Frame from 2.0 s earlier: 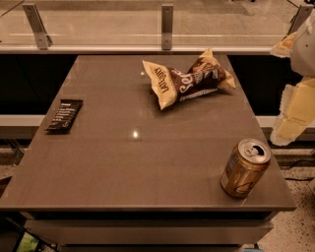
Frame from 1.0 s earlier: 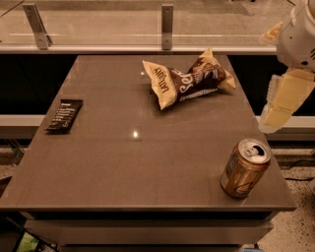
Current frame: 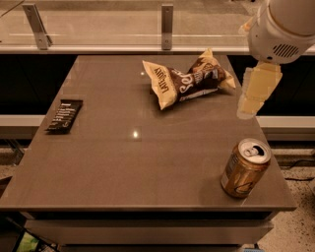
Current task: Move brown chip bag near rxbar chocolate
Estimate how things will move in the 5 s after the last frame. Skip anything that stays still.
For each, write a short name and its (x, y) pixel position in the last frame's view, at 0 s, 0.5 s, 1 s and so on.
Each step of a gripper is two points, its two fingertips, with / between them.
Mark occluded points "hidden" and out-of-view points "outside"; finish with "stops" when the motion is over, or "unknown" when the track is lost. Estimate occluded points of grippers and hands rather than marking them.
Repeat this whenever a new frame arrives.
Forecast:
robot gripper with yellow fingers: (244, 116)/(240, 31) (235, 110)/(232, 27) (230, 107)/(227, 25) (226, 105)/(222, 24) (220, 101)/(215, 21) (213, 97)/(208, 18) (205, 96)/(200, 20) (205, 99)/(196, 28) (204, 101)/(194, 35) (202, 104)/(192, 42) (201, 107)/(190, 49)

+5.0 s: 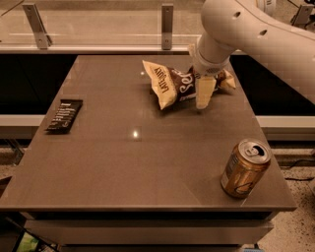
brown chip bag: (188, 81) (189, 80) (189, 80) (189, 79) (189, 79) (188, 78) (188, 76) (187, 72) (181, 69) (172, 65) (163, 62)
robot gripper with yellow fingers: (201, 107)/(190, 49) (199, 100)/(191, 58) (197, 94)/(192, 68) (196, 89)/(192, 74) (196, 88)/(192, 74) (195, 85)/(192, 72) (194, 80)/(191, 67) (193, 76)/(190, 63) (186, 72)/(184, 59) (176, 69)/(175, 55) (166, 65)/(166, 52)

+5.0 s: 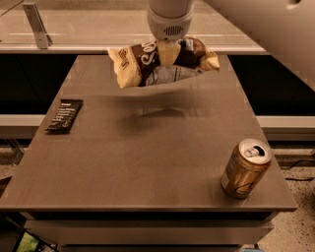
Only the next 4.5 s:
brown chip bag: (163, 62) (157, 64) (148, 69) (137, 76) (123, 84) (119, 92) (122, 100) stops
robot gripper with yellow fingers: (166, 65)/(166, 52) (159, 67)/(159, 54) (150, 72)/(150, 59) (139, 79)/(139, 66) (125, 87)/(125, 74) (121, 95)/(122, 82) (125, 104)/(125, 92) (125, 105)/(126, 91) (125, 109)/(126, 88) (125, 111)/(126, 86)

